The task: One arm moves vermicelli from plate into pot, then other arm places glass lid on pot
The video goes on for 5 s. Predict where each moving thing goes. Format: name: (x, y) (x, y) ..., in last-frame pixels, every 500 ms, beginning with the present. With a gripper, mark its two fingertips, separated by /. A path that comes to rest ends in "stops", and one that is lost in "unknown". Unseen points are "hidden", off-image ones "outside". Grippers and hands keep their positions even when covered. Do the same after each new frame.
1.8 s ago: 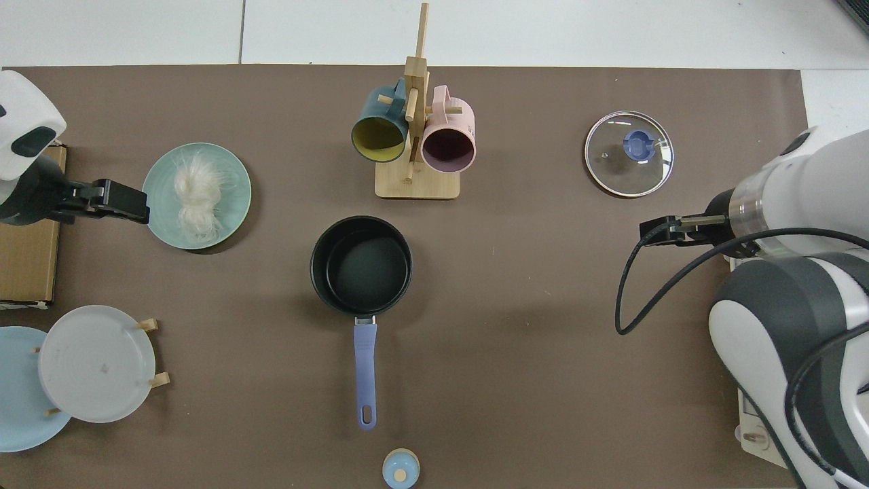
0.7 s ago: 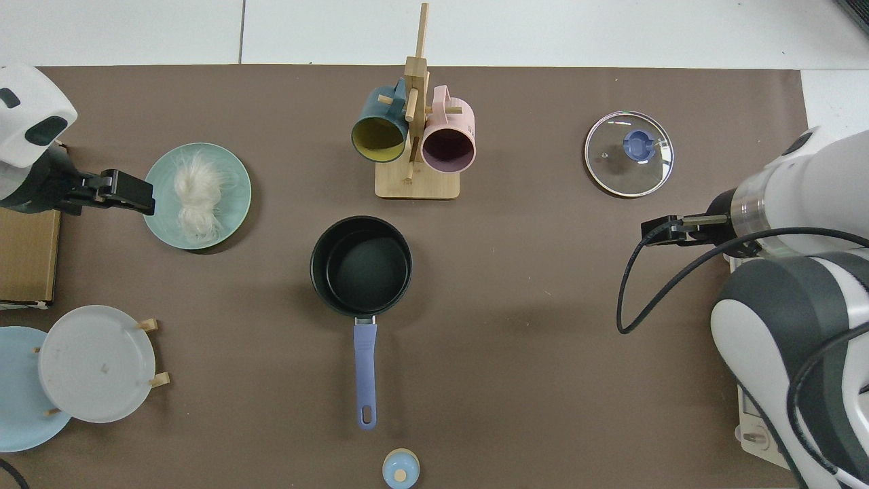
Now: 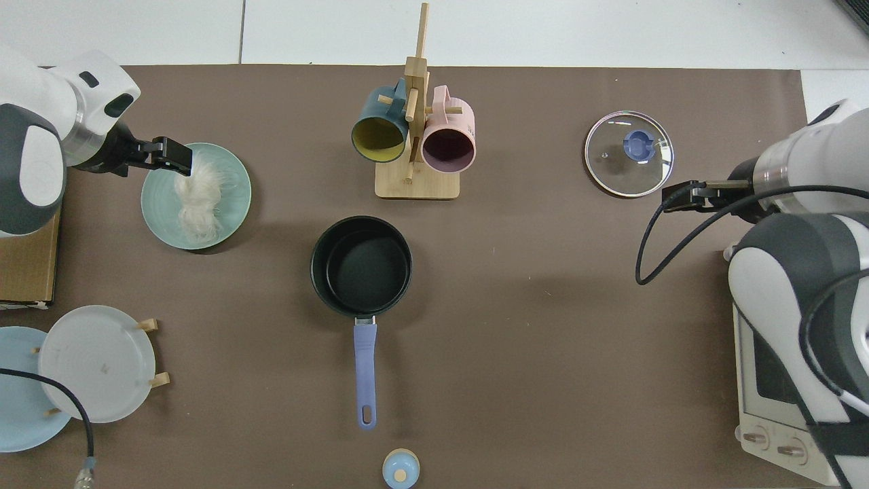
white vermicelli bundle: (200, 197) (200, 197) (200, 197) (201, 198) (171, 183) (197, 209) (301, 238) (353, 265) (369, 279) (370, 276) hidden
glass lid with blue knob: (629, 153) (629, 153) (629, 153) (629, 153) (629, 153) (647, 143) (708, 188) (720, 231) (717, 243) (677, 244) hidden
robot's left gripper: (187, 170)/(128, 171) (214, 180)/(162, 181) (229, 204)/(181, 205) (217, 202)/(195, 203) (192, 187)/(167, 188) (210, 209)/(184, 209) (318, 229)/(293, 234) (362, 256)/(339, 261) (382, 277)/(362, 282) (372, 262)/(320, 273) (229, 236)/(168, 237)
robot's right gripper: (734, 207)/(670, 205) (700, 142)/(644, 141) (664, 126)/(616, 126) (663, 140)/(617, 140) (653, 143)/(621, 144) (671, 131)/(639, 133) (746, 172)/(707, 174) (758, 221)/(719, 224) (752, 233)/(713, 235) (716, 233)/(677, 236) (563, 274)/(520, 273)

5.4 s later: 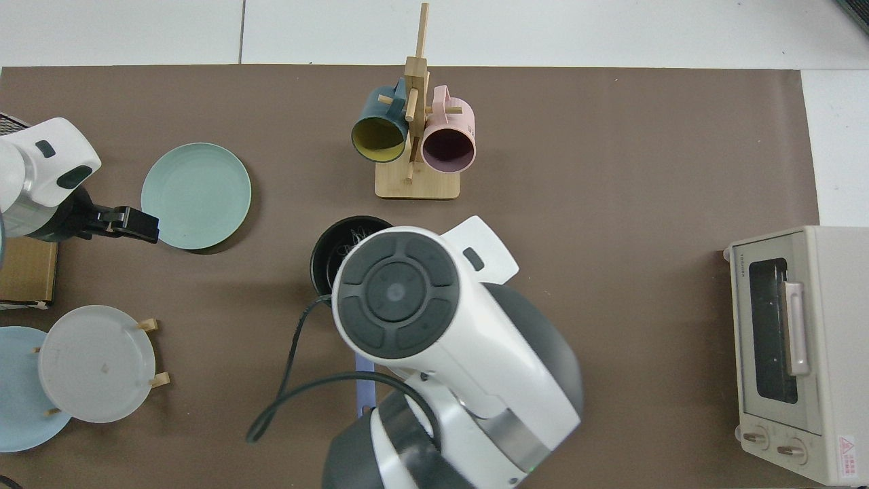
glass lid with blue knob: hidden (379, 307) (365, 282) (364, 272) (364, 268) (368, 274) (371, 282) (368, 276) (365, 270) stops
robot's left gripper: (154, 237)/(91, 234) (139, 243)/(72, 237) (111, 251)/(38, 245) (167, 249)/(105, 243) (194, 254)/(136, 248) (166, 241)/(103, 234) (161, 239)/(96, 232) stops
robot's right gripper: (456, 310)/(413, 305) (387, 307)/(349, 301) (382, 285)/(346, 280) (391, 256)/(355, 254) (387, 254)/(353, 253) (390, 262)/(355, 260) (388, 280)/(353, 280) (382, 275)/(347, 275) (381, 268)/(346, 267) (374, 256)/(340, 255) (375, 255)/(341, 255)

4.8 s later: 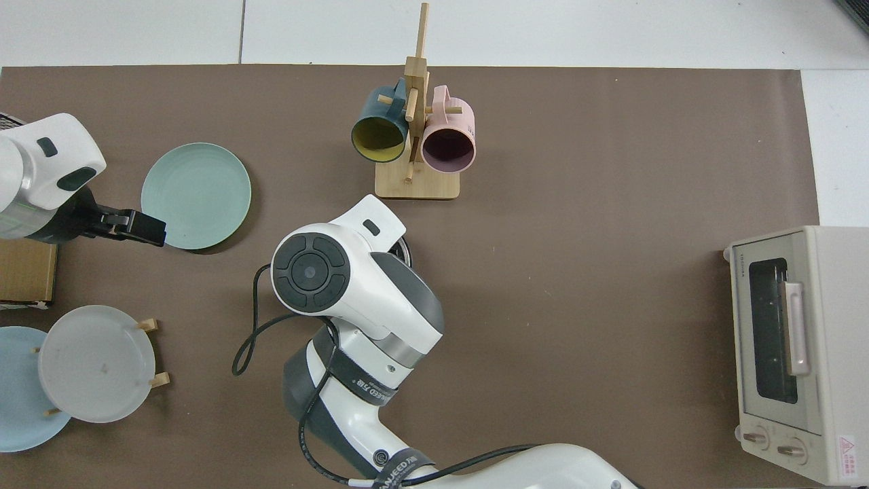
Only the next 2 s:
robot's right gripper: (375, 255)/(341, 255) (385, 258)/(332, 258) (439, 231)/(377, 227) (619, 205)/(551, 205) (727, 223)/(656, 221)

